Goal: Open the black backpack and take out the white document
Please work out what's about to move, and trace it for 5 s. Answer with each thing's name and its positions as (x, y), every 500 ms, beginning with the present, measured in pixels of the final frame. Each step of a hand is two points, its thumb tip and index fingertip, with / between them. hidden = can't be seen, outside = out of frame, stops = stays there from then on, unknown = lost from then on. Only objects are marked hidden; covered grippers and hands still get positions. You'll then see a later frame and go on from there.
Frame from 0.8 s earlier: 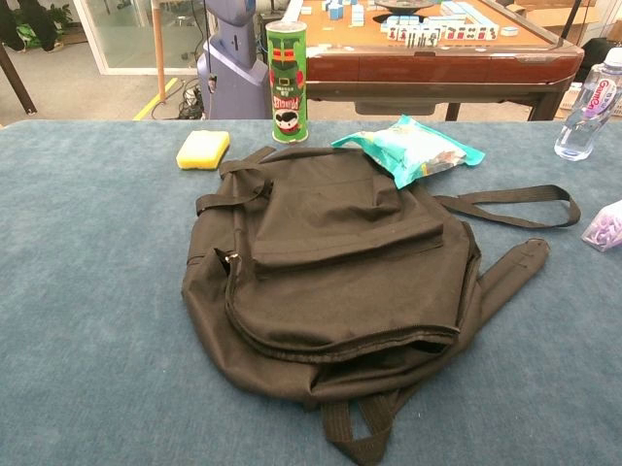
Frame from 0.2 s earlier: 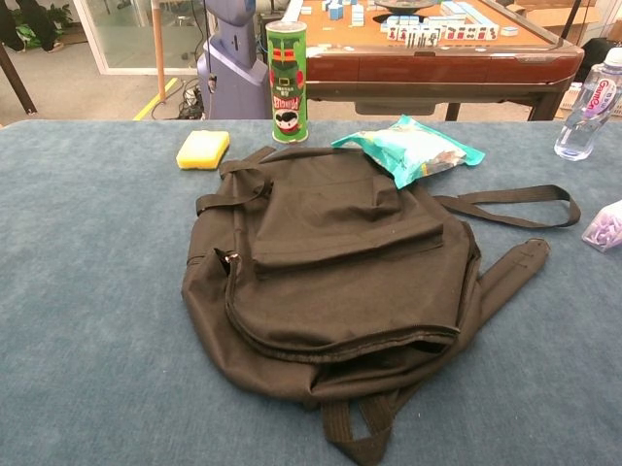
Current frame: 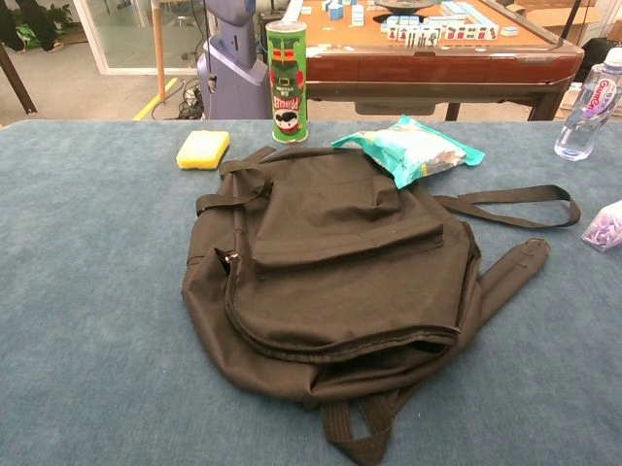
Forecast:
black backpack: (336, 276) (336, 276) (336, 276) (336, 276) (336, 275) (336, 272) (336, 261) (336, 253) stops
left robot hand: outside (23, 249)/(91, 156) (207, 334)/(285, 239) (326, 369)/(388, 288) (367, 333)/(400, 280) (360, 208)/(351, 177) (330, 165)/(319, 137) (307, 132)/(294, 106) (306, 137)/(293, 110) (298, 140)/(285, 113) (294, 143)/(282, 115)
right robot hand: outside outside outside outside outside outside outside (434, 288)/(411, 276) (400, 329)/(375, 286) (383, 332)/(351, 282) (366, 327)/(336, 275)

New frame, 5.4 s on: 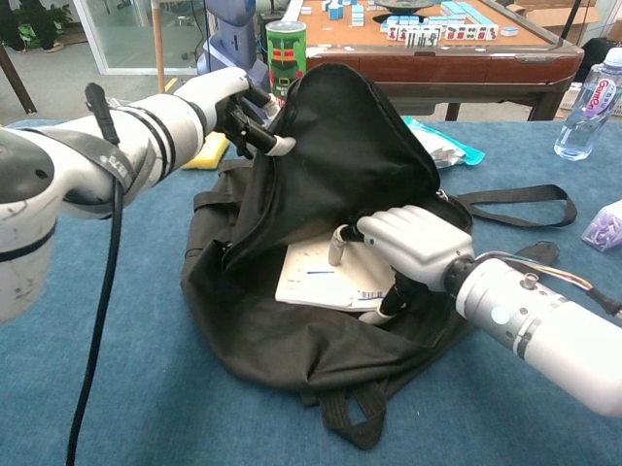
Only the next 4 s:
black backpack: (332, 250) (330, 248) (329, 245) (328, 242) (328, 251) (330, 263) stops
white document with yellow stripe: (342, 256) (339, 241) (333, 219) (359, 175) (482, 91) (547, 64) (529, 107) (465, 156) (419, 181)
left robot hand: (294, 142)/(282, 115) (294, 143)/(282, 115) (289, 139)/(277, 111) (273, 139)/(258, 110) (265, 176)/(252, 141) (263, 206)/(269, 170) (239, 181)/(248, 149) (186, 147)/(194, 109) (164, 135)/(170, 94)
right robot hand: (359, 317)/(333, 263) (354, 280)/(334, 244) (345, 242)/(333, 227) (385, 160)/(378, 154) (535, 0)/(539, 0) outside outside (493, 60)/(475, 36) (429, 87)/(409, 46)

